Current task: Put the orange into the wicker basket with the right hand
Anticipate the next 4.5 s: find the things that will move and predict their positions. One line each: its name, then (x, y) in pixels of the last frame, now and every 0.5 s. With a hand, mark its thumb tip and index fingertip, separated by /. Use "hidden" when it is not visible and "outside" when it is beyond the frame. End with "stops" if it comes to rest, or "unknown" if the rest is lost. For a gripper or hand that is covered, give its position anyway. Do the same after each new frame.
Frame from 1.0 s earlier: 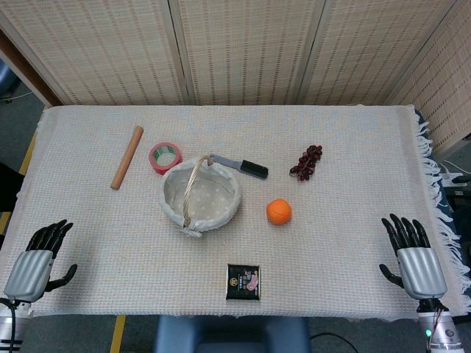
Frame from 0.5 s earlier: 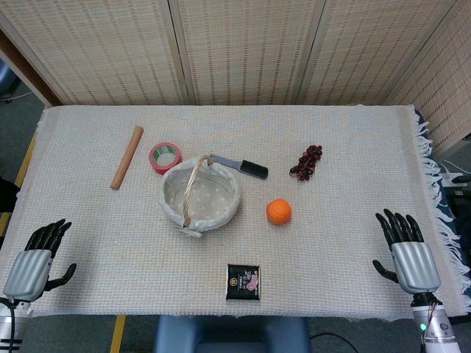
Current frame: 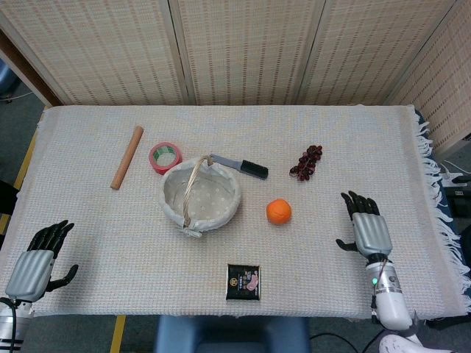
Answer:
orange: (279, 212) (279, 212) (277, 211) (270, 208) (251, 197) (230, 199) (218, 201) (212, 204) (206, 208) (210, 210)
right robot hand: (338, 240)/(341, 193) (282, 233)/(284, 189) (273, 228)/(276, 187) (262, 220)/(265, 187) (242, 211)/(242, 179) (223, 213)/(222, 185) (213, 213)/(212, 179) (222, 213)/(218, 166) (269, 226)/(263, 178) (347, 257)/(341, 211)

